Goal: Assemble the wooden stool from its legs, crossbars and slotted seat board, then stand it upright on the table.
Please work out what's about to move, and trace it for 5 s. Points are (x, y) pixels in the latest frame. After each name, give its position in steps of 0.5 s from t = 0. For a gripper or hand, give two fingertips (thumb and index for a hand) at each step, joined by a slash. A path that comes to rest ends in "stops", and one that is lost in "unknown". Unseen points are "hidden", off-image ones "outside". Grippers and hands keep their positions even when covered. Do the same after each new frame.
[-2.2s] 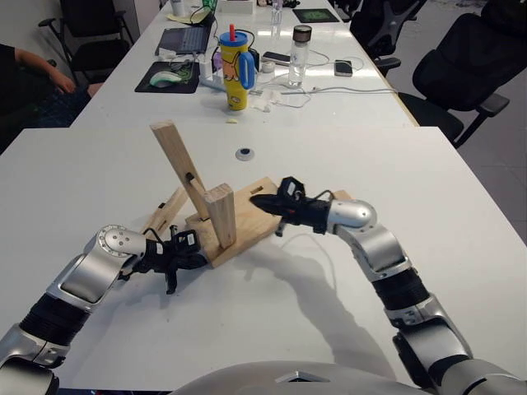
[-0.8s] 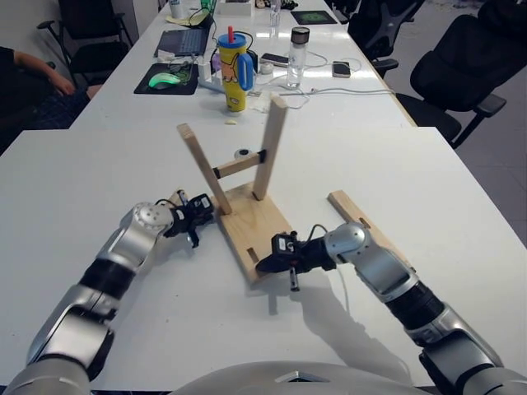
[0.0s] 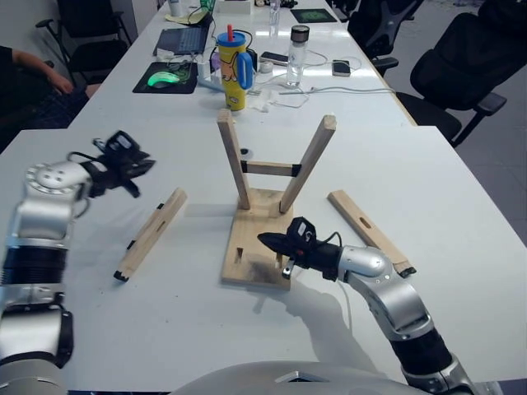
short wooden crossbar with black ends: (147, 225) (147, 225) (148, 222) (160, 213) (186, 191) (227, 193) (239, 196) (240, 197) (269, 197) (360, 207) (377, 203)
slotted wooden leg: (152, 234) (152, 234) (161, 236) (164, 237) (173, 238) stops
left gripper: (150, 155)/(156, 162) (131, 215)/(142, 229) (137, 225)/(147, 234) (148, 217)/(158, 225) (174, 197)/(185, 207) (214, 198)/(227, 211) (226, 200)/(239, 212) (228, 202)/(240, 213) (228, 186)/(251, 206) (258, 151)/(285, 164) (257, 149)/(282, 158)
right gripper: (257, 237)/(259, 235) (266, 239)/(268, 236) (268, 236)/(271, 234) (272, 222)/(276, 219) (266, 203)/(275, 198) (258, 180)/(272, 177) (251, 171)/(260, 164) (251, 170)/(259, 161) (280, 171)/(286, 164) (369, 184)/(376, 176) (385, 181)/(392, 174)

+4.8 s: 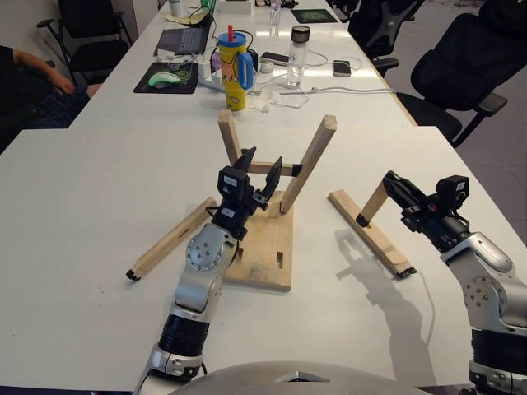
short wooden crossbar with black ends: (375, 202) (380, 206) (380, 206) (383, 202) (386, 199) (384, 201) (379, 205) (376, 207) (381, 216) (380, 211) (378, 211)
left gripper: (256, 147)/(282, 156) (258, 151)/(282, 161) (260, 158)/(284, 169) (261, 159)/(285, 170) (262, 159)/(285, 171) (264, 161)/(286, 173) (265, 162)/(287, 174) (265, 163)/(287, 174) (266, 166)/(287, 177) (267, 166)/(289, 177) (261, 160)/(284, 170)
right gripper: (383, 179)/(390, 171) (387, 185)/(394, 178) (389, 185)/(396, 178) (390, 182)/(398, 174) (392, 178)/(401, 171) (390, 180)/(399, 173) (385, 186)/(394, 178) (380, 188)/(387, 180) (389, 200)/(398, 193) (385, 194)/(394, 187) (383, 148)/(398, 144)

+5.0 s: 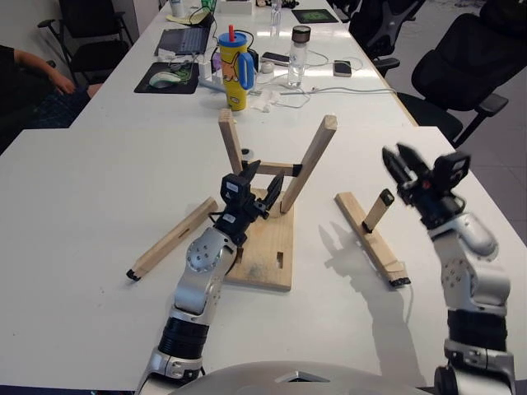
short wooden crossbar with black ends: (378, 211) (380, 211) (384, 211) (383, 211) (381, 210) (377, 211) (372, 211) (430, 101) (413, 72) (363, 107) (335, 126)
slotted wooden leg: (372, 239) (372, 239) (372, 239) (371, 238) (370, 238) (367, 237) (364, 235) (369, 127) (331, 103) (293, 142) (274, 162)
left gripper: (261, 160)/(284, 170) (255, 159)/(278, 169) (257, 159)/(279, 169) (249, 161)/(275, 171) (240, 164)/(272, 174) (244, 171)/(274, 186) (249, 179)/(278, 201) (244, 140)/(270, 160) (253, 123)/(272, 140) (254, 130)/(269, 145) (243, 144)/(256, 157)
right gripper: (383, 148)/(398, 144) (399, 79)/(416, 74) (385, 152)/(401, 151) (381, 198)/(401, 193) (376, 244)/(401, 236) (369, 251)/(391, 242) (361, 249)/(380, 239) (366, 159)/(388, 156) (340, 148)/(358, 140) (318, 197)/(331, 182) (314, 232)/(321, 212)

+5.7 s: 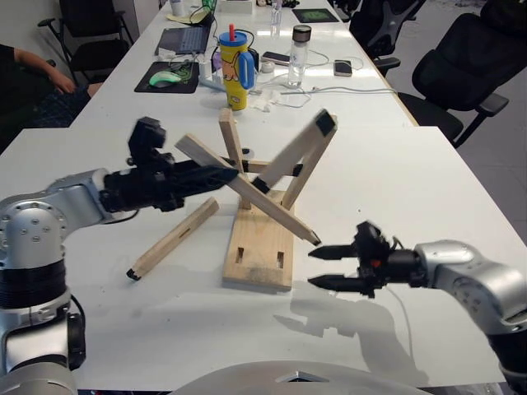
wooden stool seat with two braced legs: (265, 207) (265, 207) (268, 194) (268, 179) (268, 179) (268, 179) (268, 179) (268, 181) (267, 179) (262, 174) (261, 171)
short wooden crossbar with black ends: (295, 152) (264, 119) (254, 117) (256, 137) (254, 174) (262, 182) (269, 189) (277, 200) (274, 201) (264, 196) (261, 192)
slotted wooden leg: (248, 189) (216, 156) (207, 153) (213, 170) (214, 190) (219, 192) (227, 196) (234, 205) (231, 204) (222, 197) (218, 193)
dark smartphone: hidden hidden hidden hidden (90, 19) (151, 30) (155, 37) (159, 42) (157, 43) (154, 43) (155, 39)
left gripper: (228, 165)/(239, 173) (203, 130)/(209, 140) (196, 128)/(201, 139) (203, 146)/(209, 157) (210, 168)/(216, 183) (220, 171)/(224, 187) (230, 176)/(232, 194) (233, 196)/(238, 218) (184, 211)/(198, 234) (160, 220)/(177, 241) (168, 225)/(180, 237)
right gripper: (307, 281)/(308, 254) (287, 290)/(291, 263) (292, 273)/(298, 247) (299, 242)/(309, 221) (290, 225)/(303, 213) (272, 250)/(284, 235) (271, 251)/(281, 236) (272, 252)/(281, 236) (266, 248)/(277, 233) (256, 241)/(268, 228) (261, 234)/(275, 222)
hand on the left: (75, 86)/(72, 92) (74, 86)/(70, 93) (74, 84)/(70, 91) (84, 63)/(87, 72) (82, 18)/(95, 23) (148, 34)/(155, 36) (150, 37)/(159, 42) (152, 41)/(162, 47) (151, 41)/(161, 47) stops
hand on the right: outside outside outside outside (113, 65)/(121, 60) (130, 36)/(136, 33) (144, 38)/(150, 37) (151, 42)/(156, 42) (149, 42)/(155, 42) (146, 41)/(152, 41) (147, 38)/(153, 38)

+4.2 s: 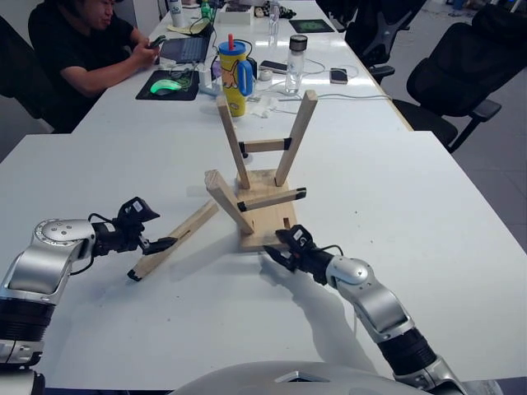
short wooden crossbar with black ends: (272, 200) (262, 194) (261, 191) (262, 191) (262, 191) (262, 191) (262, 191) (262, 191) (262, 191) (261, 195) (260, 200)
slotted wooden leg: (173, 238) (173, 238) (172, 214) (173, 147) (175, 62) (256, 143) (338, 224) (339, 232) (339, 239) (333, 195) (326, 164)
slotted wooden leg: (229, 202) (220, 195) (218, 192) (219, 192) (219, 192) (220, 192) (221, 192) (221, 192) (221, 192) (219, 195) (216, 199)
left gripper: (160, 216)/(178, 239) (164, 226)/(179, 244) (165, 210)/(177, 220) (157, 127)/(169, 137) (148, 12)/(161, 29) (216, 129)/(227, 142) (284, 245)/(294, 254) (285, 233)/(297, 242) (285, 216)/(300, 225) (270, 227)/(283, 242) (257, 237)/(269, 256)
right gripper: (263, 246)/(275, 231) (254, 239)/(267, 226) (280, 228)/(294, 217) (319, 201)/(332, 196) (353, 167)/(363, 169) (394, 159)/(364, 148) (436, 151)/(365, 128) (389, 176)/(354, 159) (343, 202)/(342, 189) (340, 161)/(342, 148) (334, 133)/(339, 119)

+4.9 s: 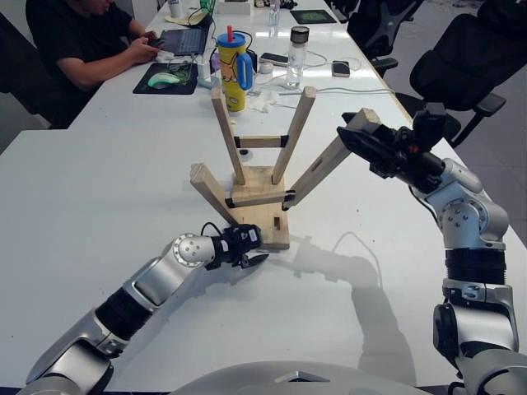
wooden stool seat with two braced legs: (261, 174) (262, 178) (262, 180) (262, 181) (260, 181) (259, 182) (256, 182) (253, 182) (249, 182) (258, 174) (260, 168)
short wooden crossbar with black ends: (260, 199) (259, 202) (259, 205) (258, 205) (252, 203) (246, 201) (241, 202) (236, 203) (231, 204) (242, 198) (249, 192)
slotted wooden leg: (328, 160) (317, 179) (308, 193) (302, 199) (294, 200) (285, 200) (279, 201) (274, 202) (268, 202) (283, 195) (291, 188)
slotted wooden leg: (217, 198) (215, 200) (214, 201) (214, 201) (210, 198) (205, 195) (201, 194) (198, 193) (194, 193) (200, 188) (207, 185)
left gripper: (258, 237)/(269, 255) (256, 239)/(267, 258) (256, 240)/(267, 260) (256, 240)/(267, 260) (253, 238)/(264, 257) (249, 236)/(260, 254) (232, 198)/(251, 219) (215, 160)/(242, 185) (198, 123)/(232, 150) (212, 211)/(233, 228) (236, 228)/(251, 239)
right gripper: (337, 128)/(342, 114) (322, 151)/(327, 137) (309, 173)/(313, 156) (297, 190)/(302, 169) (286, 189)/(291, 169) (275, 188)/(281, 169) (269, 190)/(275, 170) (262, 191)/(269, 172) (256, 193)/(263, 174) (270, 192)/(285, 169) (286, 195)/(304, 174)
hand on the left: (150, 39)/(161, 49) (154, 44)/(162, 51) (158, 48)/(163, 53) (159, 50)/(164, 55) (157, 53)/(163, 58) (156, 56)/(161, 62) (155, 55)/(161, 61) (154, 55)/(160, 60) (153, 54)/(159, 59) (160, 46)/(165, 51) (159, 41)/(164, 46)
hand on the right: (151, 38)/(157, 38) (153, 40)/(161, 40) (156, 43)/(165, 43) (159, 45)/(167, 46) (157, 49)/(165, 52) (155, 54)/(162, 58) (154, 53)/(161, 56) (153, 52)/(161, 54) (152, 50)/(160, 52) (157, 39)/(165, 41) (149, 34)/(157, 35)

